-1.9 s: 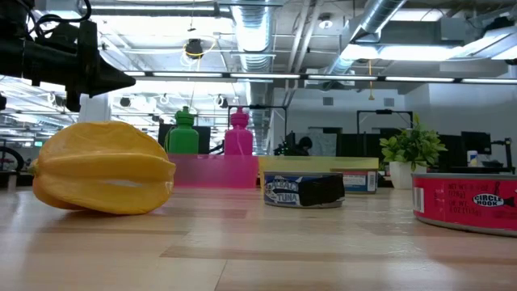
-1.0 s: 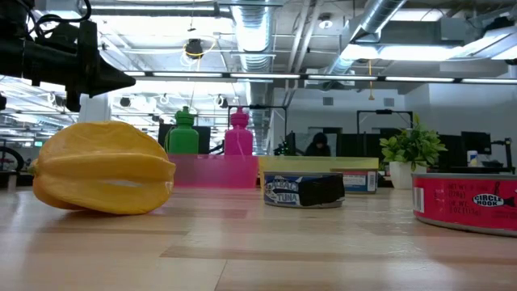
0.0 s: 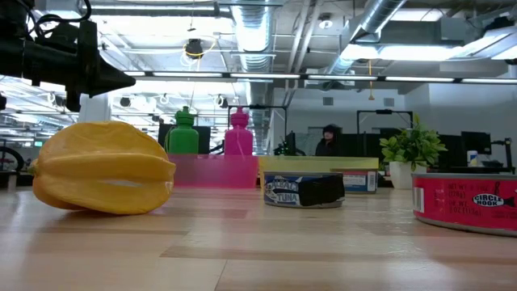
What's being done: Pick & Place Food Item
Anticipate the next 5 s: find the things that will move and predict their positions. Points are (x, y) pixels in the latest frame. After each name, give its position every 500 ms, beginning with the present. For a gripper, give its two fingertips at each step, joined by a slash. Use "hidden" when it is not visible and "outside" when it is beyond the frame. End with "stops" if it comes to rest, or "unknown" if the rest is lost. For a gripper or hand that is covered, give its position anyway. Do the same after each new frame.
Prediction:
robot's left gripper: (136, 82)/(136, 82) (136, 82)/(136, 82) (134, 65)/(134, 65) (126, 23)/(126, 23) outside outside (136, 60)/(128, 41) (120, 128)/(104, 105) (139, 138)/(124, 112) (158, 129)/(156, 101) (131, 144)/(118, 109)

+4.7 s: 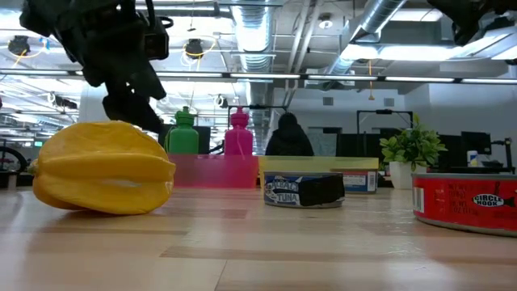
robot's left gripper: (161, 130)/(160, 97) (134, 142)/(116, 115) (131, 162)/(113, 134) (122, 177)/(100, 156) (134, 184)/(117, 166) (124, 186)/(110, 172) (151, 150)/(149, 121) (203, 61)/(209, 25) outside outside outside
robot's right gripper: outside outside outside/(425, 5) outside/(424, 8) outside/(424, 9) outside/(424, 9) outside/(424, 9) outside/(419, 11) outside outside outside

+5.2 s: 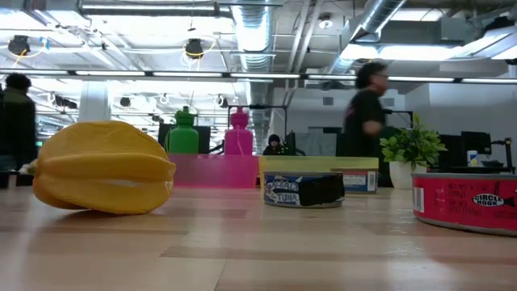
robot's left gripper: outside outside outside outside outside outside outside outside outside (31, 69)/(16, 39) outside

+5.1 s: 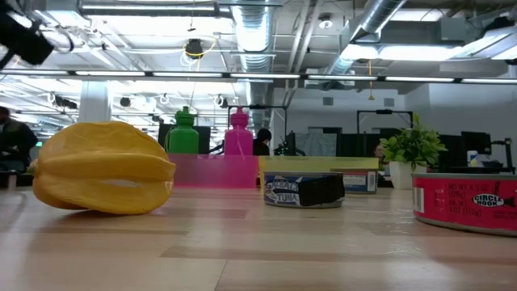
robot's left gripper: outside outside outside outside outside outside (36, 20)/outside outside outside outside outside

